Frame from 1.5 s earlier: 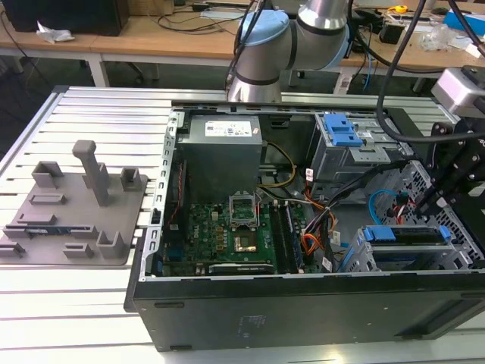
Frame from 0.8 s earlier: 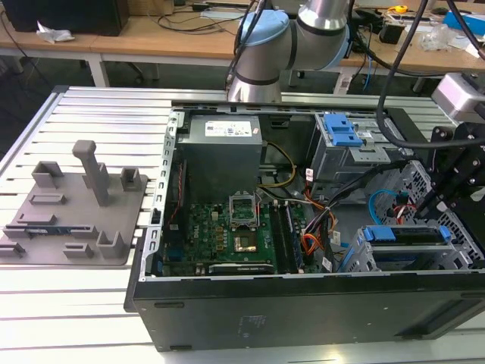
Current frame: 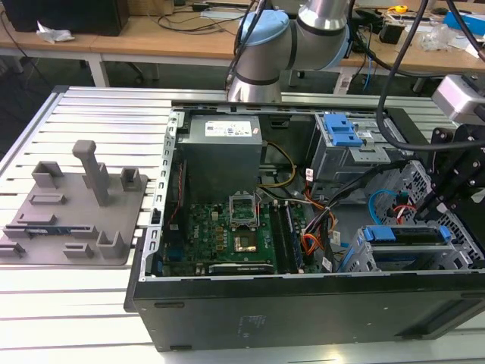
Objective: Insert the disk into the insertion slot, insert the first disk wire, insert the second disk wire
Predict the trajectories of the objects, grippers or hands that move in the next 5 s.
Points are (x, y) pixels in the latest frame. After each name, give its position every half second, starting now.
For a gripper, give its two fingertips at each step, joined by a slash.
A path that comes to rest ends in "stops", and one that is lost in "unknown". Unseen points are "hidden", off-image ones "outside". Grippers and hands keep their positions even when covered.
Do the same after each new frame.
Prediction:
gripper: (424, 209)/(426, 214) (425, 211)/(427, 215) (426, 213)/(428, 217) (427, 216)/(430, 220) (427, 217)/(430, 222) (427, 218)/(429, 222) (426, 218)/(428, 222) (426, 218)/(428, 223) (425, 220)/(427, 224) stops

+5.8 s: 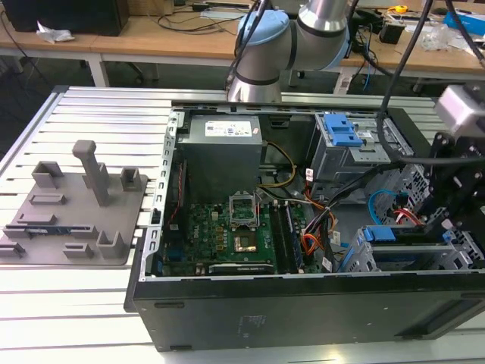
gripper: (422, 215)/(429, 228) (432, 199)/(442, 217) (432, 199)/(443, 216) (432, 199)/(443, 216) (432, 199)/(443, 216) (432, 199)/(443, 216) (429, 194)/(439, 210) (416, 175)/(425, 189) (413, 181)/(424, 194) (416, 186)/(427, 199) (420, 186)/(431, 199)

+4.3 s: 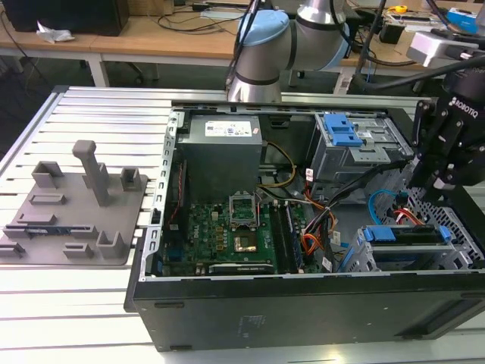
gripper: (414, 184)/(425, 197) (419, 186)/(431, 199) (406, 187)/(417, 200) (397, 188)/(408, 201) (397, 190)/(408, 202) (395, 190)/(406, 202) (396, 191)/(408, 202) (396, 191)/(408, 202) (395, 190)/(407, 200) (396, 192)/(405, 201) (396, 194)/(403, 201)

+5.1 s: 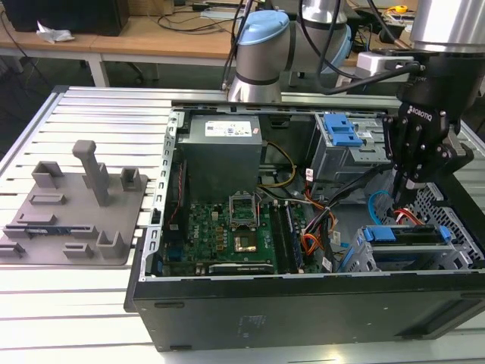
gripper: (396, 195)/(403, 201) (398, 197)/(401, 199) (401, 197)/(404, 199) (408, 198)/(411, 201) (402, 194)/(405, 197) (406, 202)/(409, 206) (402, 196)/(404, 200) (402, 195)/(404, 199) (402, 196)/(404, 200) (408, 209)/(411, 213) (408, 210)/(410, 214)

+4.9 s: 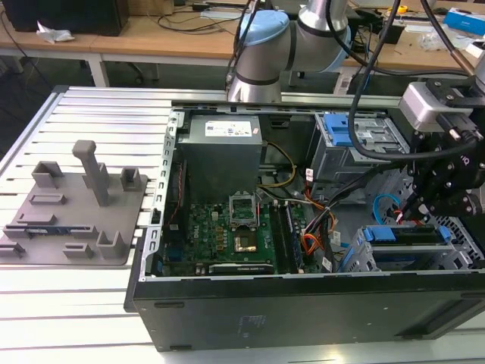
gripper: (408, 210)/(410, 214) (409, 211)/(411, 215) (410, 213)/(412, 217) (411, 215)/(413, 219) (412, 216)/(414, 220) (411, 216)/(414, 221) stops

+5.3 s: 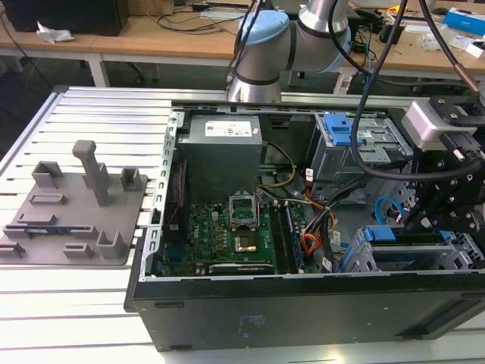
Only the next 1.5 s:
gripper: (411, 221)/(413, 225) (409, 224)/(411, 228) (407, 224)/(411, 230) (411, 206)/(424, 230)

